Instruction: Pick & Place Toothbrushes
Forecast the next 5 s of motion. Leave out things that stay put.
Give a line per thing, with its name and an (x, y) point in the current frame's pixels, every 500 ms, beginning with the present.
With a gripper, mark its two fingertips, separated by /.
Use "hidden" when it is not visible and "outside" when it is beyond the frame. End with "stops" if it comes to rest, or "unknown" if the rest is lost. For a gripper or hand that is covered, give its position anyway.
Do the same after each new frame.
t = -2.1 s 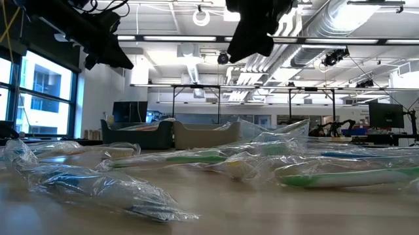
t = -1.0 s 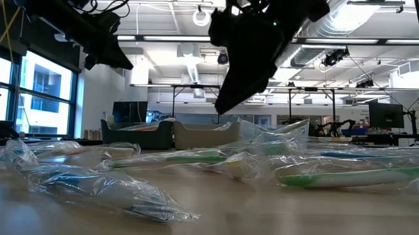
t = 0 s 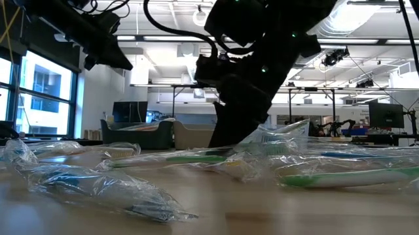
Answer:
plastic-wrapped toothbrush: (249, 149) (250, 149) (255, 112) (260, 75) (263, 61) (264, 84) (263, 106) (265, 118) (265, 123) (265, 128) (265, 128)
robot's right gripper: (208, 161)/(211, 160) (209, 160)/(210, 159) (210, 133)/(211, 134) (219, 51)/(220, 52) (233, 48)/(234, 48) (239, 74)/(240, 74) (238, 101)/(238, 100) (242, 111)/(242, 111) (248, 117)/(249, 116) (248, 97)/(250, 94) (242, 86)/(244, 85)

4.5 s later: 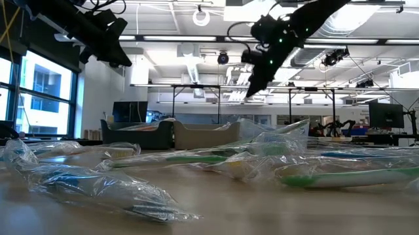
robot's left gripper: (131, 65)/(131, 65) (132, 65)/(132, 65) (133, 67)/(133, 67) (129, 71)/(129, 71) (124, 76)/(124, 76) (129, 67)/(129, 67) (137, 80)/(137, 80) (85, 87)/(85, 87) (56, 98)/(56, 98) (50, 110)/(51, 110) (7, 124)/(39, 124)
robot's right gripper: (248, 97)/(250, 94) (242, 86)/(244, 85) (234, 61)/(237, 60) (237, 46)/(241, 46) (239, 56)/(243, 56) (235, 54)/(239, 55) (238, 63)/(242, 62) (237, 62)/(241, 62) (236, 62)/(239, 62) (234, 63)/(237, 64) (234, 65)/(237, 65)

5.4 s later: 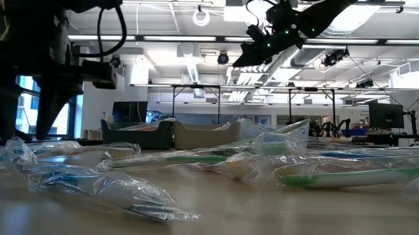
plastic-wrapped white toothbrush: (47, 150) (47, 150) (45, 151) (56, 149) (57, 149) (57, 149) (56, 149) (56, 149) (76, 128) (96, 107) (133, 99)
robot's left gripper: (5, 136)/(38, 137) (5, 145)/(38, 146) outside/(30, 146) (33, 146)/(62, 145) (11, 146)/(42, 146) (21, 146)/(49, 146) (22, 157)/(47, 157) (38, 155)/(41, 155) (52, 134)/(55, 134) (91, 110)/(93, 109) (134, 99)/(136, 98)

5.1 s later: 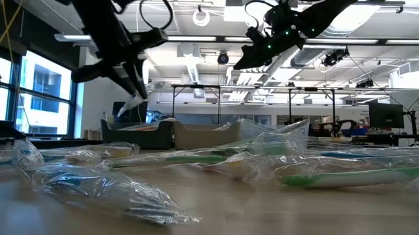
plastic-wrapped white toothbrush: (139, 98) (164, 91) (173, 85) (175, 77) (176, 68) (179, 61) (181, 55) (182, 53) (184, 52) (186, 49) (188, 48)
robot's left gripper: (141, 98)/(143, 97) (170, 94)/(171, 93) (174, 89)/(175, 88) (172, 86)/(173, 85) (176, 75)/(176, 74) (179, 68)/(180, 67) (182, 61)/(182, 61) (183, 61)/(183, 60) (185, 60)/(185, 60) (186, 58)/(186, 58) (192, 54)/(193, 54)
robot's right gripper: (235, 69)/(238, 69) (237, 75)/(240, 75) (237, 75)/(240, 75) (231, 60)/(234, 61) (218, 38)/(221, 40) (211, 36)/(214, 39) (191, 42)/(193, 46) (186, 39)/(187, 43) (186, 39)/(187, 43) (191, 43)/(192, 47) (185, 37)/(186, 42)

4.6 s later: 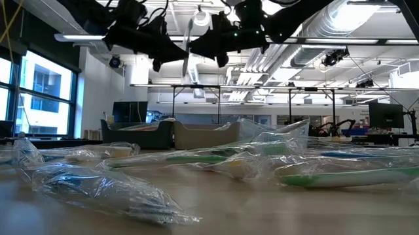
plastic-wrapped white toothbrush: (187, 48) (189, 48) (190, 49) (192, 51) (209, 62) (241, 84) (261, 105) (270, 119) (272, 127) stops
robot's left gripper: (188, 56)/(188, 56) (192, 57)/(192, 56) (191, 60)/(191, 59) (189, 63)/(191, 59) (176, 67)/(181, 60) (171, 67)/(176, 60) (170, 69)/(175, 62) (170, 69)/(175, 62) (170, 69)/(175, 62) (170, 69)/(175, 62) (170, 65)/(175, 57)
robot's right gripper: (190, 44)/(191, 49) (185, 36)/(186, 40) (186, 36)/(186, 37) (186, 37)/(186, 37) (203, 47)/(203, 48) (239, 85)/(239, 85) (256, 104)/(256, 104) (267, 120)/(268, 120) (261, 115)/(267, 115) (230, 63)/(236, 67) (225, 61)/(230, 65)

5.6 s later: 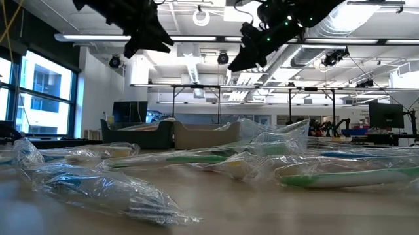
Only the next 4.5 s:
robot's left gripper: (170, 51)/(173, 45) (159, 57)/(161, 54) (151, 66)/(151, 66) (129, 81)/(129, 81) (131, 81)/(131, 81) (130, 82)/(133, 81) (142, 80)/(147, 78) (133, 100)/(139, 97) (111, 115)/(115, 112) (112, 115)/(116, 112)

